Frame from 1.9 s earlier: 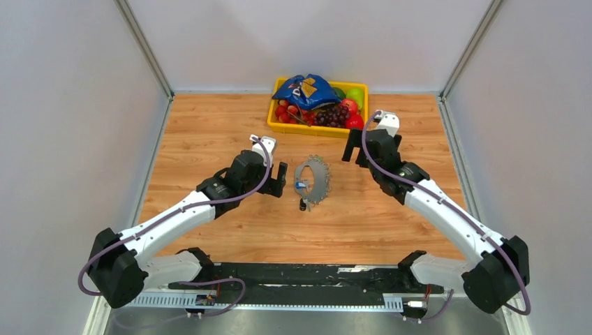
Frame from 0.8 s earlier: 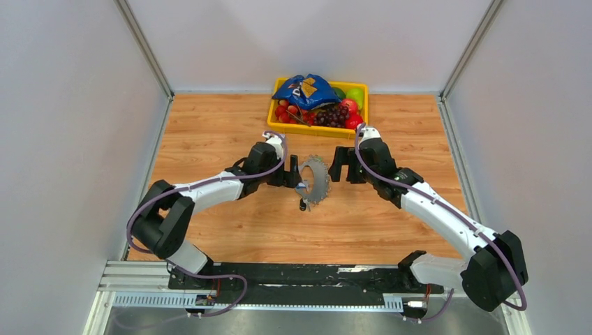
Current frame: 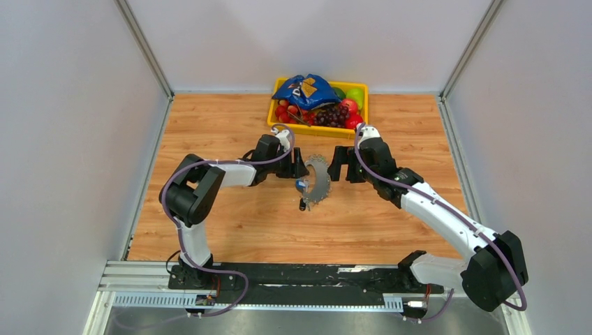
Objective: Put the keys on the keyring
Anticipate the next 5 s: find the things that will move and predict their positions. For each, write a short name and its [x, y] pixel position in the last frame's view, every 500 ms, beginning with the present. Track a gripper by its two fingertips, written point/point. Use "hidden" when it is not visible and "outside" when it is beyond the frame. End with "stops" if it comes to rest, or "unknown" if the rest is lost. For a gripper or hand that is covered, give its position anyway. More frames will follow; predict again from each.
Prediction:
large metal keyring plate: [314, 180] [322, 184] [322, 184] [322, 184] [322, 184] [319, 181] [312, 177] [310, 171] [306, 174] [297, 186] [288, 198]
key with blue tag: [302, 185] [307, 188] [307, 188] [307, 188] [307, 188] [306, 188] [314, 183] [323, 188] [325, 189] hidden hidden
key with black tag: [303, 205] [305, 207] [305, 207] [305, 207] [305, 207] [305, 207] [300, 196] [295, 184] [302, 194] [285, 199] [268, 205]
key with green tag: hidden [318, 162] [318, 162] [318, 162] [318, 162] [320, 161] hidden hidden [332, 174] [317, 181] [302, 187]
robot's left gripper: [296, 172]/[308, 172] [304, 175]/[305, 175] [304, 172]/[307, 173] [287, 166]/[299, 166] [282, 173]/[296, 174] [283, 175]/[296, 176] [281, 173]/[294, 174] [273, 166]/[287, 168] [259, 168]/[276, 169] [251, 167]/[270, 169] [250, 168]/[269, 169]
robot's right gripper: [329, 170]/[354, 169] [330, 169]/[354, 169] [330, 174]/[354, 173] [331, 182]/[345, 183] [333, 183]/[342, 184] [335, 181]/[335, 181] [324, 164]/[324, 164] [324, 151]/[324, 151] [304, 147]/[304, 147] [287, 170]/[287, 170] [301, 202]/[301, 202]

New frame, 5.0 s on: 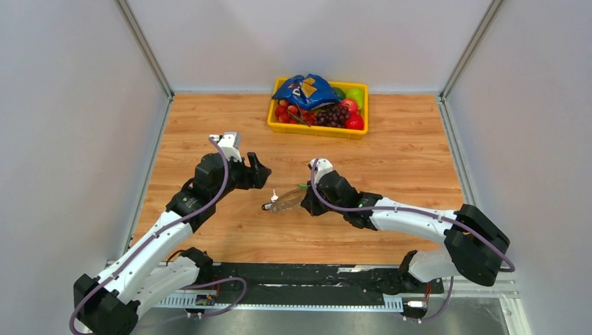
key with green tag: [302, 187] [306, 181] [305, 170] stops
robot's left gripper: [250, 168]/[269, 169] [251, 171]/[270, 172] [252, 189]/[270, 190] [264, 205]/[277, 207] [271, 210]/[283, 212] [279, 205]/[289, 205] [282, 206]/[287, 207] [282, 208]/[285, 208] [281, 207]/[284, 207] stops
robot's right gripper: [302, 203]/[302, 203] [309, 210]/[309, 210] [310, 196]/[322, 193] [309, 192]/[325, 188] [312, 194]/[328, 189] stops

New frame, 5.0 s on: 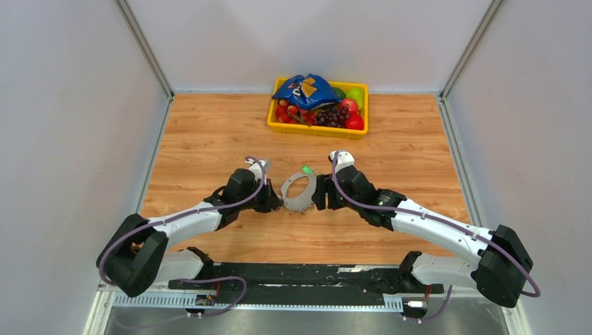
large metal keyring plate: [299, 192] [294, 192] [285, 218] [292, 213] [295, 219] [290, 226] [296, 221] [297, 232] [288, 234] [290, 231] [293, 244]
key with black tag: hidden hidden [282, 204] [288, 214] [289, 215] [283, 214] [287, 215] [287, 220] [279, 227] [285, 230] [289, 235]
key with green tag: [307, 170] [300, 179] [276, 232] [296, 221] [303, 228] [280, 241] [303, 232] [301, 251] [277, 245] [278, 243] hidden
robot's left gripper: [282, 203]/[282, 203] [280, 191]/[280, 191] [284, 193]/[284, 193] [285, 204]/[285, 204] [286, 205]/[286, 205] [288, 202]/[288, 202] [288, 206]/[288, 206] [289, 212]/[289, 212] [288, 214]/[288, 214] [288, 215]/[288, 215] [289, 219]/[289, 219]
robot's right gripper: [313, 198]/[329, 194] [303, 205]/[316, 195] [294, 209]/[302, 196] [291, 212]/[296, 200] [293, 216]/[297, 202] [304, 207]/[309, 187] [307, 212]/[308, 199] [305, 212]/[307, 201] [300, 220]/[300, 212] [293, 230]/[292, 226] [292, 227]/[291, 224]

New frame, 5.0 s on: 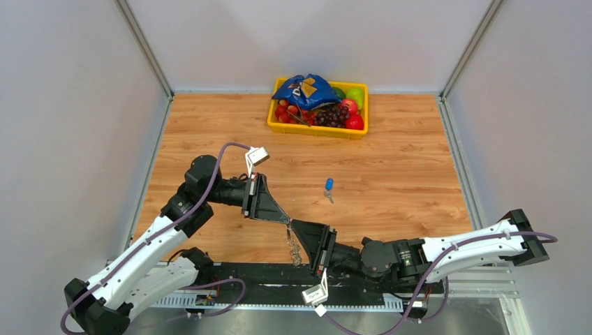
large metal keyring plate: [293, 244] [294, 244] [297, 245] [298, 242] [289, 250] hidden [280, 213] [288, 215] [296, 225] [291, 244] [285, 242]
key with black tag: [289, 235] [284, 231] [283, 234] [295, 237] [285, 240] hidden hidden hidden [306, 233] [297, 246] [292, 244]
key with green tag: hidden hidden [289, 252] hidden hidden hidden [289, 256] hidden [300, 238] [295, 269] [292, 265]
robot's left gripper: [289, 220]/[289, 220] [289, 221]/[289, 221] [290, 220]/[290, 221] [287, 213]/[286, 219] [287, 210]/[285, 220] [283, 208]/[281, 221] [264, 196]/[270, 212] [272, 198]/[276, 214] [274, 195]/[274, 217] [273, 196]/[270, 225] [275, 206]/[265, 239]
robot's right gripper: [292, 227]/[291, 224] [290, 226]/[290, 226] [293, 226]/[293, 226] [299, 225]/[299, 225] [291, 224]/[291, 224] [283, 212]/[283, 212] [289, 201]/[289, 201] [305, 195]/[305, 195] [297, 215]/[297, 215] [287, 227]/[287, 227] [281, 232]/[281, 232]

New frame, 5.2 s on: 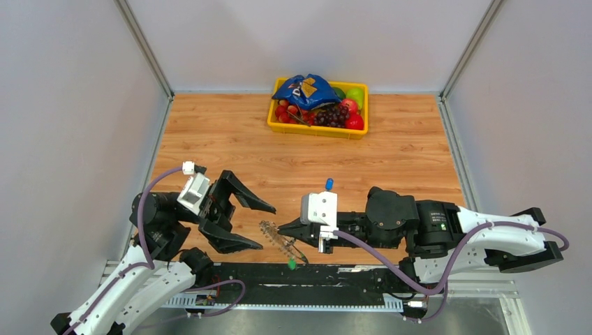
large metal keyring plate: [283, 242] [278, 250] [277, 257] [274, 260] [274, 260] [276, 256] [272, 261] [266, 267] [265, 273] stops
key with black tag: [290, 243] [287, 245] [285, 244] hidden hidden hidden [278, 251] [272, 258] [270, 265] hidden hidden
key with green tag: [291, 264] [287, 282] [293, 289] [296, 282] hidden hidden [278, 291] [278, 295] [274, 296] [276, 296] hidden
robot's left gripper: [275, 209]/[263, 243] [275, 218]/[264, 244] [271, 235]/[271, 235] [273, 239]/[273, 239] [281, 231]/[281, 231] [279, 230]/[279, 230] [269, 239]/[269, 239] [262, 245]/[262, 245] [258, 252]/[258, 252] stops
robot's right gripper: [278, 230]/[278, 230] [270, 230]/[270, 230] [271, 231]/[271, 231] [276, 235]/[276, 235] [286, 225]/[286, 221] [292, 222]/[294, 204] [305, 226]/[309, 203] [291, 252]/[290, 232] [269, 237]/[268, 227] [267, 243]/[265, 229] [267, 257]/[263, 239]

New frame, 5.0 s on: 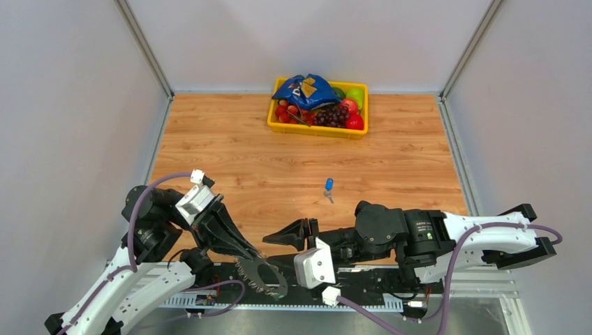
large metal keyring plate: [262, 277] [260, 277] [260, 277] [258, 278] [257, 279] [259, 278] [261, 276] [269, 275] [278, 275] [277, 250] [265, 231]
key with green tag: hidden hidden hidden [261, 297] [260, 298] [263, 297] [269, 294] [279, 295] [294, 295] [284, 278] [257, 254]
robot's left gripper: [256, 255]/[256, 255] [254, 257]/[254, 257] [254, 258]/[254, 258] [254, 258]/[254, 258] [253, 260]/[253, 260] [254, 259]/[254, 259] [255, 257]/[255, 257] [259, 254]/[259, 254] [272, 237]/[271, 241] [277, 230]/[276, 236] [269, 211]/[266, 229]
robot's right gripper: [266, 258]/[263, 240] [264, 260]/[260, 241] [264, 261]/[260, 242] [266, 263]/[262, 243] [262, 265]/[258, 250] [260, 260]/[259, 256] [262, 254]/[262, 254] [263, 247]/[263, 247] [271, 221]/[271, 221] [274, 212]/[274, 212] [283, 218]/[283, 218]

